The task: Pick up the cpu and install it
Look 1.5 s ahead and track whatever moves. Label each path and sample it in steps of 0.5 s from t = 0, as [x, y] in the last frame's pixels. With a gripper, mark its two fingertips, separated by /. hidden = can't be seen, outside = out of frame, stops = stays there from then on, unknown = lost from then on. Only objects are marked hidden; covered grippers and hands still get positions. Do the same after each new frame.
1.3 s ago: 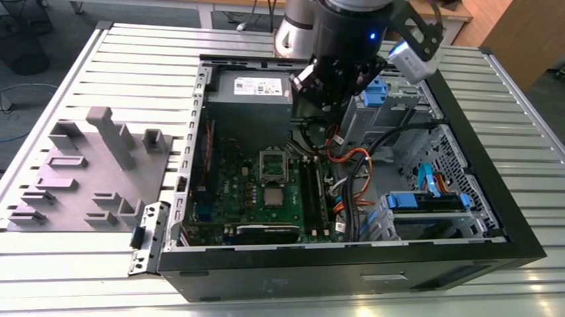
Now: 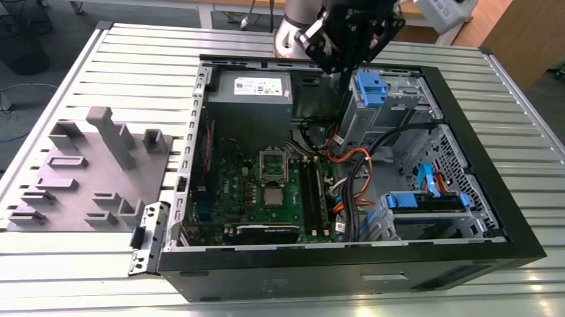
gripper: [340, 90]/[340, 90] [344, 76]/[344, 76] [349, 61]/[348, 61] [354, 43]/[353, 43]

